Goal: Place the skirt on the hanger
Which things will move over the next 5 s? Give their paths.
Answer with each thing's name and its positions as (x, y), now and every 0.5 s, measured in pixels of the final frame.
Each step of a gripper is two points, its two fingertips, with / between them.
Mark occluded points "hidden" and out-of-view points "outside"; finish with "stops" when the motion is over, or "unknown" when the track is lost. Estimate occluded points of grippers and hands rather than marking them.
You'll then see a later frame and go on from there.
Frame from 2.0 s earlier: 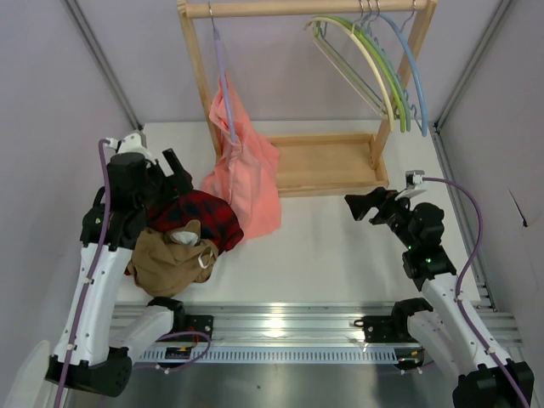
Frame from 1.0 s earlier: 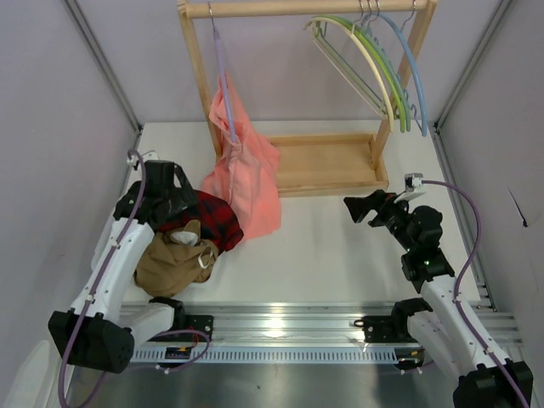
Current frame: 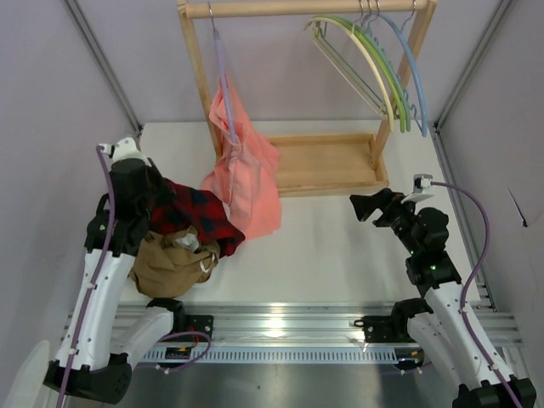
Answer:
red plaid skirt: (190, 217) (180, 206) (237, 221) (247, 222) (250, 223) (251, 223) (259, 219) (264, 217) (271, 214) (312, 209) (382, 228)
pink skirt: (244, 174) (244, 174) (244, 167) (243, 164) (242, 163) (242, 163) (242, 162) (242, 161) (243, 160) (244, 159) (250, 168)
purple hanger: (224, 81) (224, 81) (229, 79) (232, 77) (232, 76) (233, 76) (235, 75) stops
tan garment: (172, 261) (173, 263) (195, 263) (197, 263) (197, 263) (197, 263) (197, 262) (197, 260) (198, 255) (189, 240) (176, 231)
robot's left gripper: (164, 180)/(164, 180) (180, 146)/(180, 146) (268, 178)/(268, 178) (296, 197)/(296, 197) (289, 194)/(289, 194) (257, 191)/(285, 196) (142, 190)/(169, 170) (128, 238)/(146, 213) (146, 242)/(148, 239) (128, 257)/(129, 255) (111, 268)/(111, 266)
robot's right gripper: (353, 195)/(375, 197) (363, 194)/(386, 202) (390, 192)/(415, 207) (331, 217)/(349, 211) (280, 233)/(300, 218) (288, 210)/(288, 210) (318, 186)/(318, 186) (327, 182)/(327, 182) (334, 173)/(334, 173) (378, 148)/(378, 148) (435, 156)/(435, 156)

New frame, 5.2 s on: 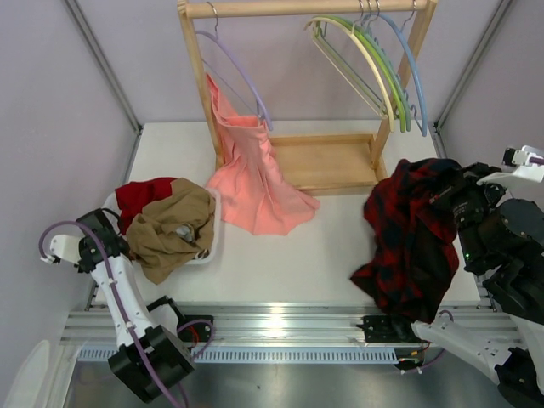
red plaid skirt: (411, 241) (399, 246) (391, 244) (388, 247) (387, 246) (379, 249) (349, 263) (342, 263) stops
robot's left gripper: (108, 266)/(108, 263) (82, 265)/(94, 231) (95, 187)/(126, 166) (172, 169)/(201, 164) (169, 200)/(196, 191) (144, 169)/(175, 158) (136, 150)/(172, 149) (274, 181)/(300, 199) (326, 198)/(352, 213) (299, 194)/(319, 200) (304, 199)/(319, 203)
robot's right gripper: (438, 162)/(438, 162) (387, 175)/(387, 175) (384, 170)/(384, 170) (381, 176)/(381, 176) (378, 174)/(378, 174) (348, 180)/(348, 180) (295, 225)/(323, 215) (374, 212)/(400, 229) (382, 215)/(406, 235) (378, 213)/(401, 232) (377, 211)/(400, 228)

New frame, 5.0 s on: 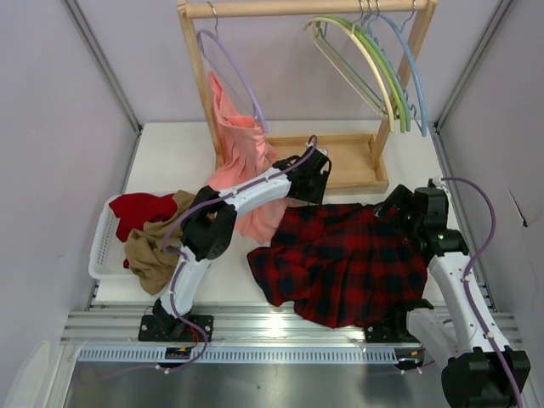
red plaid skirt: (342, 263) (330, 258) (319, 253) (312, 251) (308, 251) (305, 252) stops
cream hanger: (357, 63) (357, 63) (357, 63) (357, 63) (357, 63) (356, 63) (353, 61) (354, 62) (352, 62) (348, 60) (345, 66)
robot's left gripper: (305, 200)/(319, 203) (310, 203)/(310, 203) (309, 179)/(309, 179) (296, 164)/(296, 164) (294, 167)/(294, 167) (302, 169)/(302, 169) (302, 170)/(302, 170) (298, 166)/(298, 166) (296, 165)/(296, 165) (295, 164)/(295, 164) (290, 165)/(290, 165)
robot's right gripper: (377, 210)/(400, 228) (379, 202)/(403, 220) (380, 205)/(405, 217) (377, 178)/(403, 179) (380, 134)/(402, 131) (374, 87)/(393, 85) (368, 94)/(388, 92) (363, 95)/(381, 93) (358, 87)/(363, 85) (358, 82)/(361, 81) (353, 89)/(356, 88)

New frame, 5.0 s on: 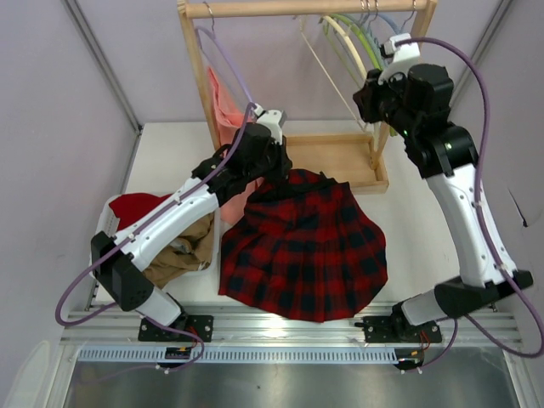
red plaid skirt: (303, 249) (303, 248) (303, 247) (301, 244) (298, 239) stops
cream hanger: (345, 66) (374, 140) (358, 173) (347, 195) (346, 198) (346, 199) (345, 196) (345, 185) (343, 177) (340, 176) (338, 179)
pink skirt: (241, 168) (241, 167) (241, 165) (240, 162) (240, 159) stops
robot's left gripper: (291, 164)/(291, 164) (294, 160)/(294, 160) (297, 156)/(297, 156) (295, 150)/(295, 150) (291, 145)/(291, 145) (297, 141)/(297, 141) (302, 149)/(302, 149) (285, 145)/(300, 153) (281, 97)/(310, 120) (299, 112)/(314, 148) (316, 119)/(325, 149)
robot's right gripper: (357, 95)/(360, 94) (389, 172)/(392, 171) (372, 220)/(374, 220) (359, 222)/(361, 222) (361, 228)/(363, 228) (359, 228)/(361, 228) (359, 224)/(361, 223) (359, 215)/(361, 214) (355, 204)/(357, 204) (352, 202)/(354, 201) (350, 203)/(352, 202)

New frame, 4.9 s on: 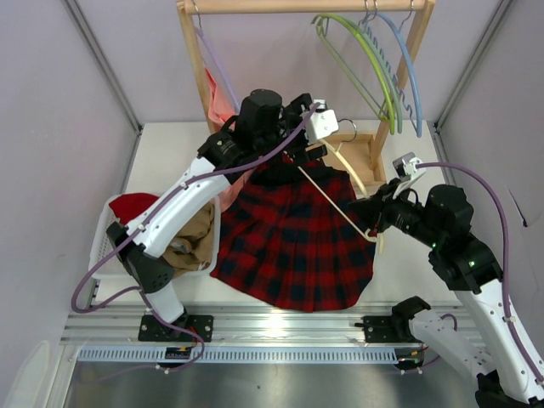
red plaid skirt: (294, 237) (294, 240) (294, 242) (292, 248) (280, 268) (281, 267) (281, 266) (281, 266) (281, 264) (279, 256) (275, 249)
cream hanger: (338, 178) (335, 184) (333, 201) (330, 218) (315, 223) (310, 209) (306, 204) (300, 196) (298, 192) (291, 180) (275, 172)
robot's left gripper: (315, 118)/(324, 149) (326, 145)/(326, 147) (323, 161)/(323, 165) (312, 184)/(313, 190) (271, 192)/(279, 213) (253, 182)/(265, 212) (236, 154)/(257, 182) (276, 168)/(298, 184) (304, 182)/(330, 185) (333, 187)/(345, 187) (342, 184)/(342, 184)
robot's right gripper: (350, 203)/(352, 202) (356, 205)/(358, 204) (361, 219)/(364, 218) (367, 232)/(370, 230) (359, 229)/(362, 226) (352, 215)/(355, 212) (347, 211)/(349, 208) (340, 206)/(342, 203) (339, 205)/(341, 202) (336, 201)/(338, 199) (333, 201)/(335, 199)

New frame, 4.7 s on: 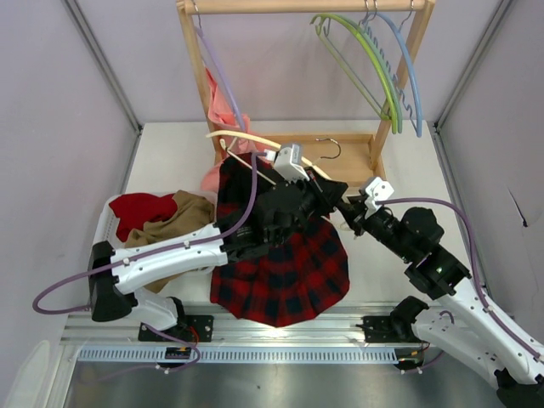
red plaid skirt: (276, 250) (273, 247) (258, 250) (253, 251) (251, 251) (250, 252) (253, 253) (263, 258) (272, 264) stops
cream hanger: (285, 170) (265, 174) (226, 183) (203, 195) (199, 198) (196, 198) (201, 193) (231, 188) (261, 190) (252, 193) (245, 193)
pink skirt: (235, 156) (235, 156) (234, 150) (231, 145) (230, 142) (230, 141) (234, 144) (237, 147) stops
purple hanger: (221, 74) (220, 74) (207, 75) stops
robot's left gripper: (343, 183)/(344, 183) (324, 186)/(324, 186) (283, 182)/(283, 182) (257, 192)/(257, 192) (252, 193)/(252, 193) (249, 191)/(249, 191) (246, 188)/(246, 188) (289, 191)/(289, 191) (306, 199)/(306, 199) (298, 202)/(298, 202) (290, 197)/(290, 197)
robot's right gripper: (334, 200)/(336, 198) (325, 212)/(343, 192) (326, 199)/(351, 190) (287, 174)/(309, 173) (255, 178)/(273, 178) (258, 180)/(260, 180) (282, 186)/(282, 186) (341, 229)/(341, 229) (340, 248)/(347, 249) (322, 242)/(340, 243) (320, 241)/(332, 241)

